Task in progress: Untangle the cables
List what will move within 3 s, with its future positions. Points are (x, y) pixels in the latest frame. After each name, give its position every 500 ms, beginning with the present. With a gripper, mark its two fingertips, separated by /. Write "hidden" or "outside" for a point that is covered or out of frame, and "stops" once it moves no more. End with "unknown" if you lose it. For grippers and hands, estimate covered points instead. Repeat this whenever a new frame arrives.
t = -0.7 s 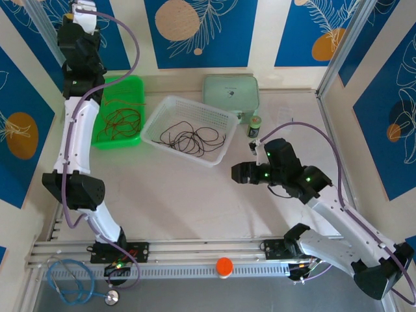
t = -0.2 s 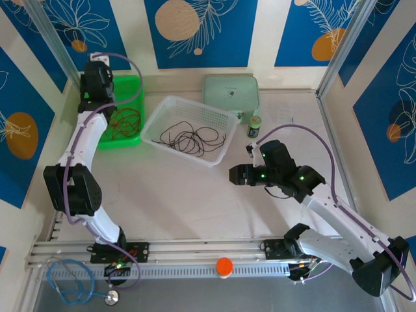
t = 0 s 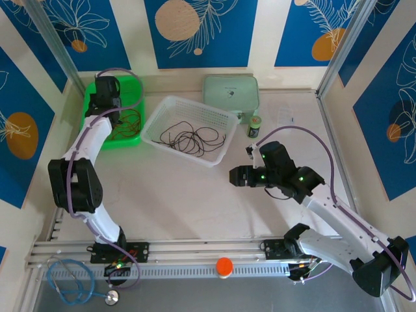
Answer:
robot's left gripper: (102, 97)/(102, 97) (107, 110)/(131, 110) (99, 90)/(126, 94) (88, 130)/(95, 128) (82, 172)/(105, 160) (101, 172)/(123, 163) (122, 144)/(144, 145)
robot's right gripper: (231, 176)/(244, 174) (235, 176)/(249, 176) (257, 167)/(273, 173) (255, 173)/(270, 179) (261, 169)/(276, 174) (269, 165)/(287, 165) (264, 149)/(283, 148)

